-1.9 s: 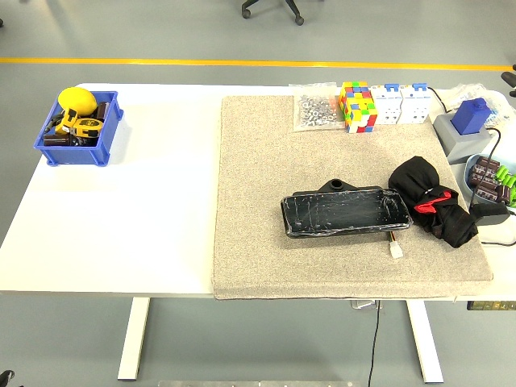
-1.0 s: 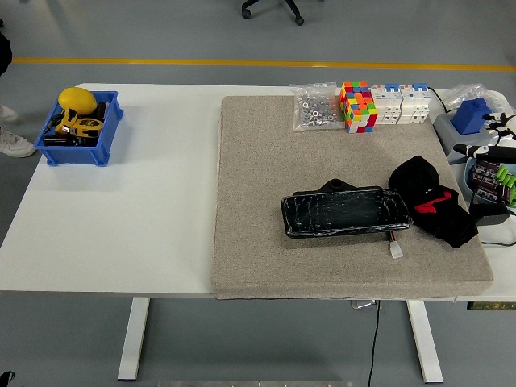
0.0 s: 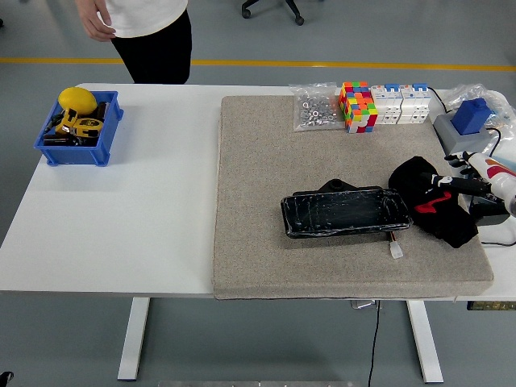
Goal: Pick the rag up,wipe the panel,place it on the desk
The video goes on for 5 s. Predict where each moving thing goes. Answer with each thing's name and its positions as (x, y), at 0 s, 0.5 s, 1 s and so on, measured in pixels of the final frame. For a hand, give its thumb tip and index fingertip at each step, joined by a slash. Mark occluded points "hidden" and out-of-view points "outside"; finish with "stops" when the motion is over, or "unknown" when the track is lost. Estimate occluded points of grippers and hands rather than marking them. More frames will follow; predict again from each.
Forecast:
right robot hand: (420, 177)/(445, 158) (414, 184)/(439, 168) (414, 186)/(437, 171) (414, 189)/(437, 174) (411, 191)/(437, 176) (409, 192)/(436, 178) (407, 192)/(434, 176) (406, 192)/(435, 175) (410, 192)/(440, 178) (416, 189)/(445, 174) (419, 187)/(448, 170)
human hand on the left: (109, 23)/(114, 32) (260, 65)/(268, 82) (318, 149)/(327, 152) (331, 184)/(326, 185) (325, 183)/(307, 188) stops
human hand on the right: outside (299, 24)/(311, 35) (346, 70)/(365, 78) (364, 90)/(386, 97) stops

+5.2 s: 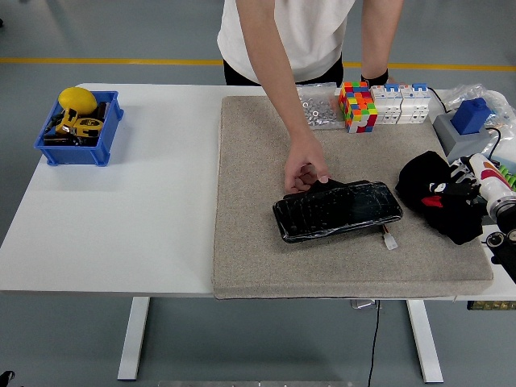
black rag with red trim: (439, 197) (442, 197) (441, 195) (439, 195) (440, 196) (441, 198) (442, 199) (443, 198) (450, 194) (454, 182) (458, 173)
black rectangular display panel: (338, 210) (338, 210) (339, 210) (339, 210) (339, 210) (339, 210) (339, 210) (339, 210) (339, 210) (340, 211) (352, 210)
right robot hand: (421, 186)/(449, 168) (426, 190)/(451, 170) (417, 187)/(447, 172) (413, 181)/(444, 176) (413, 178)/(444, 177) (418, 180)/(447, 179) (420, 186)/(449, 180) (421, 186)/(450, 179) (433, 179)/(460, 171) (439, 173)/(466, 160) (444, 164)/(470, 148)
human hand on the left: (324, 181)/(306, 189) (326, 181)/(305, 189) (326, 181)/(304, 189) (326, 181)/(304, 189) (326, 181)/(305, 190) (327, 182)/(306, 190) (327, 182)/(305, 190) (327, 182)/(305, 190) (326, 181)/(305, 190) (327, 181)/(303, 192) (342, 179)/(314, 189)

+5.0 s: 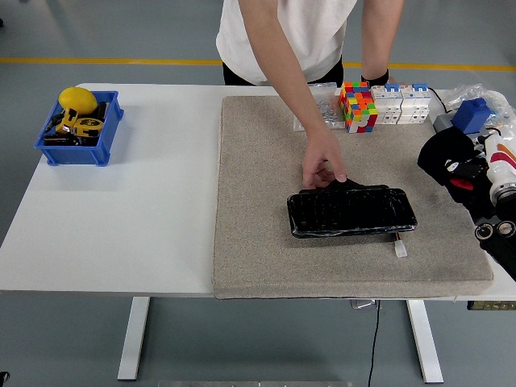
black rag with red trim: (458, 173) (466, 164) (460, 172) (459, 171) (460, 171) (463, 170) (464, 168) (463, 167) (453, 172) (434, 173) (409, 173)
black rectangular display panel: (352, 210) (353, 210) (353, 210) (353, 210) (361, 208) (375, 205) (378, 198) (370, 184) (370, 183) (368, 183) (365, 183)
right robot hand: (444, 164)/(470, 148) (453, 155)/(479, 139) (446, 163)/(472, 148) (445, 163)/(471, 147) (446, 161)/(472, 146) (449, 160)/(475, 145) (450, 158)/(476, 143) (450, 157)/(475, 142) (437, 162)/(462, 146) (414, 166)/(439, 148) (387, 169)/(411, 151)
human hand on the left: (342, 179)/(314, 189) (345, 181)/(318, 188) (346, 179)/(315, 188) (346, 179)/(315, 188) (350, 177)/(320, 188) (362, 174)/(332, 186) (370, 169)/(339, 177) (362, 158)/(330, 166) (360, 156)/(330, 165) (357, 156)/(328, 165) (355, 156)/(327, 164)

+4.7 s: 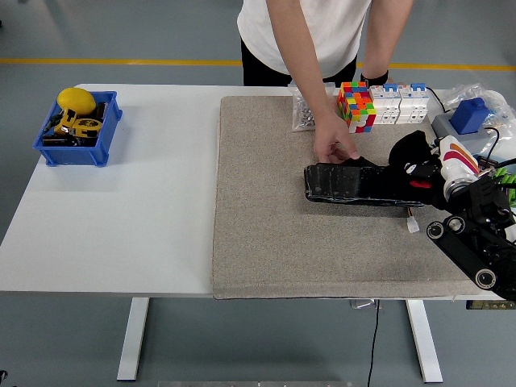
black rag with red trim: (424, 173) (398, 173) (371, 175) (339, 181) (323, 184) (340, 181) (358, 178) (380, 175) (402, 175) (421, 176) (431, 176)
right robot hand: (403, 168)/(427, 149) (377, 170)/(400, 152) (349, 174)/(371, 154) (317, 183)/(335, 159) (299, 186)/(316, 161) (316, 183)/(333, 158) (335, 179)/(352, 155) (359, 175)/(376, 152) (381, 174)/(400, 151) (401, 174)/(420, 152) (410, 174)/(431, 151)
human hand on the left: (356, 156)/(327, 164) (355, 156)/(327, 164) (352, 157)/(325, 165) (352, 157)/(325, 165) (355, 156)/(326, 165) (351, 152)/(323, 163) (321, 142)/(299, 152) (213, 101)/(207, 108) (209, 71)/(198, 75) (203, 70)/(190, 77) (193, 30)/(174, 36)
human hand on the right: (364, 91)/(385, 98) (364, 91)/(385, 98) (364, 91)/(385, 98) (364, 91)/(385, 98) (364, 91)/(385, 98) (364, 120)/(385, 131) (363, 146)/(384, 158) (360, 157)/(375, 162) stops

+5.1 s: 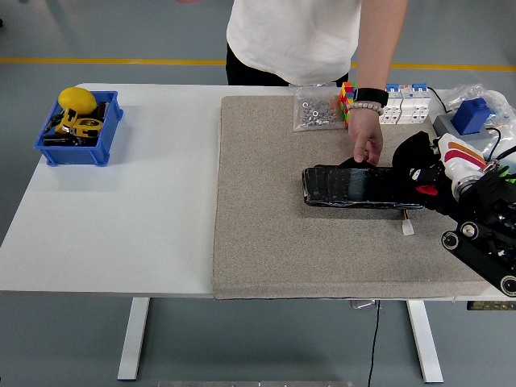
black rag with red trim: (429, 175) (416, 173) (403, 171) (384, 172) (365, 175) (343, 179) (322, 185) (327, 183) (342, 179) (365, 175) (387, 173)
right robot hand: (409, 173)/(429, 150) (397, 171)/(415, 148) (383, 170)/(401, 146) (364, 171)/(382, 147) (343, 176)/(359, 151) (321, 181)/(336, 156) (300, 189)/(314, 162) (305, 186)/(319, 160) (320, 181)/(335, 156) (343, 176)/(358, 150) (366, 173)/(383, 148)
human hand on the left: (197, 0)/(179, 2) (198, 69)/(154, 86) (194, 113)/(169, 122) stops

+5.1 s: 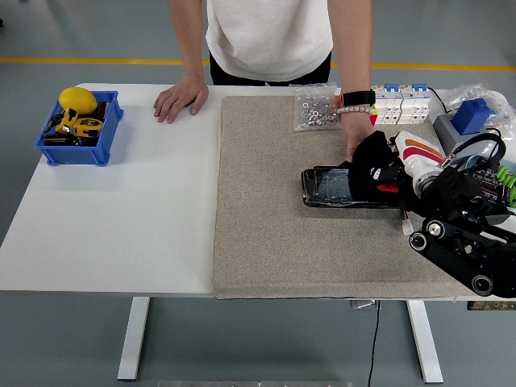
black rag with red trim: (391, 173) (411, 172) (425, 173) (434, 171) (424, 171) (408, 171) (392, 173) (375, 175) (357, 177) (341, 179) (331, 180)
right robot hand: (371, 173)/(388, 148) (392, 171)/(410, 147) (406, 172)/(426, 148) (415, 169)/(435, 147) (406, 170)/(425, 147) (389, 169)/(407, 146) (372, 173)/(389, 148) (354, 175)/(369, 150) (335, 178)/(350, 153) (318, 181)/(332, 154) (308, 183)/(321, 157)

